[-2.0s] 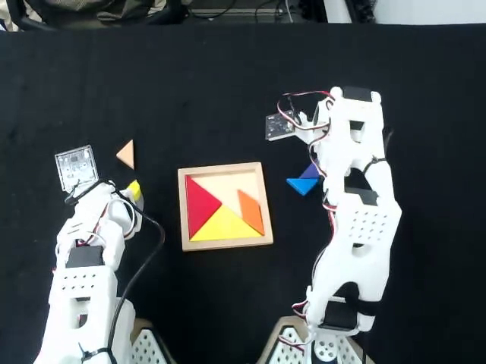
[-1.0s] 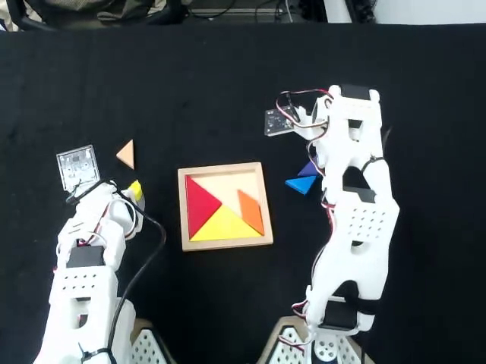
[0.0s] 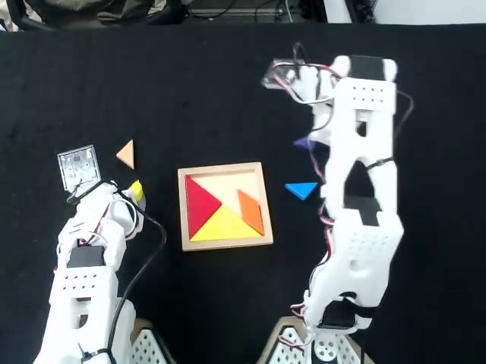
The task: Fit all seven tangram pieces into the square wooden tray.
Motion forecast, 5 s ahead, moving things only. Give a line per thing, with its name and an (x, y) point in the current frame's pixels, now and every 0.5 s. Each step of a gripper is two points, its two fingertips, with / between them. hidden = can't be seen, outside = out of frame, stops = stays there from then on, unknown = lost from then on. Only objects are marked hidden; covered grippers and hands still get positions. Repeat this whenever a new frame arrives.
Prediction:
purple triangle: (317, 144) (263, 161) (251, 172) (245, 179) stops
left gripper: (113, 196)/(138, 182) (113, 196)/(138, 182) (113, 196)/(138, 182) (113, 196)/(138, 182) (113, 196)/(138, 182) (113, 196)/(138, 182) (113, 196)/(138, 182) (113, 198)/(139, 185) (113, 202)/(139, 191) (111, 188)/(140, 178) (107, 161)/(141, 153)
right gripper: (321, 152)/(327, 136) (260, 168)/(270, 153) (247, 178)/(259, 164) (240, 185)/(252, 171) (239, 185)/(252, 171) (237, 186)/(251, 170) (235, 187)/(250, 169) (256, 182)/(273, 164) (300, 180)/(320, 163) (320, 187)/(342, 173) (325, 200)/(347, 192)

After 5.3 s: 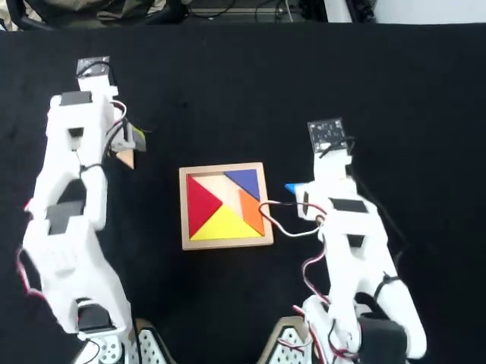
tan triangle: (128, 155) (128, 155) (128, 155) (129, 158) (131, 162) stops
left gripper: (106, 146)/(142, 138) (108, 148)/(142, 140) (110, 150)/(143, 141) (110, 151)/(142, 142) (108, 152)/(140, 142) (106, 158)/(139, 141) (110, 171)/(142, 144) (118, 178)/(149, 151) (118, 176)/(148, 149) stops

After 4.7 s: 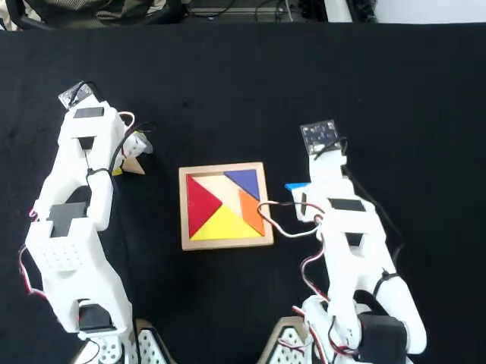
tan triangle: (132, 164) (132, 164) (132, 165) (135, 168) (149, 171) (200, 179) (227, 197) (234, 204) (235, 205) (235, 205) (238, 209)
left gripper: (118, 174)/(147, 146) (118, 174)/(143, 151) (118, 174)/(138, 156) (122, 174)/(140, 160) (136, 176)/(155, 164) (191, 180)/(211, 173) (218, 198)/(238, 191) (226, 206)/(245, 199) (226, 206)/(255, 191) (226, 203)/(260, 186) (232, 206)/(265, 193)
right gripper: (324, 209)/(346, 203) (324, 209)/(346, 203) (324, 209)/(346, 203) (324, 209)/(346, 203) (326, 209)/(348, 203) (337, 207)/(359, 202) stops

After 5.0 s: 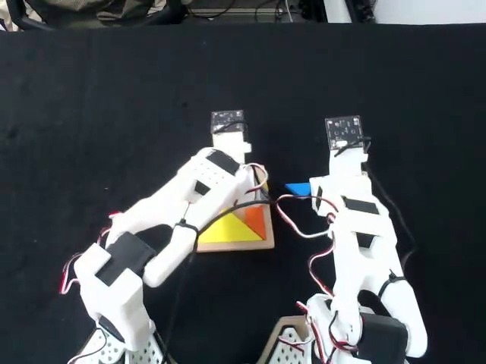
green square: hidden hidden hidden hidden hidden hidden (349, 217) hidden hidden hidden (245, 177)
left gripper: (232, 206)/(265, 193) (236, 199)/(270, 188) (216, 199)/(250, 189) (178, 205)/(212, 195) (140, 211)/(175, 202) (126, 213)/(161, 203) stops
right gripper: (339, 206)/(361, 201) (339, 206)/(362, 201) (339, 207)/(364, 204) (339, 210)/(366, 209) (339, 213)/(369, 213) (338, 215)/(369, 216) (336, 215)/(369, 217) (336, 208)/(367, 209) (337, 196)/(366, 195) (318, 186)/(343, 181) (234, 187)/(255, 171)

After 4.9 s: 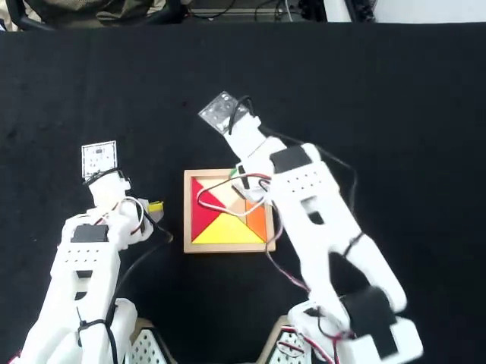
green square: (245, 177) hidden hidden hidden (229, 191) stops
right gripper: (236, 185)/(257, 169) (227, 197)/(247, 180) (223, 196)/(243, 180) (223, 196)/(243, 179) (221, 190)/(243, 172) (220, 187)/(242, 169) (222, 187)/(243, 168) (262, 188)/(279, 168) (302, 190)/(316, 167) (304, 192)/(312, 169) (305, 195)/(308, 172)

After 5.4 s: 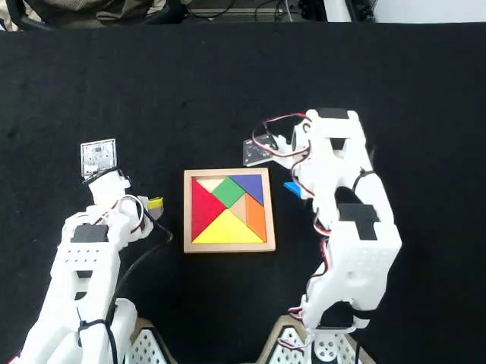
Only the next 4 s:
right gripper: (306, 197)/(305, 174) (305, 197)/(304, 176) (304, 196)/(303, 178) (304, 194)/(302, 179) (298, 193)/(296, 178) (246, 190)/(245, 175) (217, 191)/(217, 176) (211, 189)/(212, 174) (209, 186)/(211, 170)

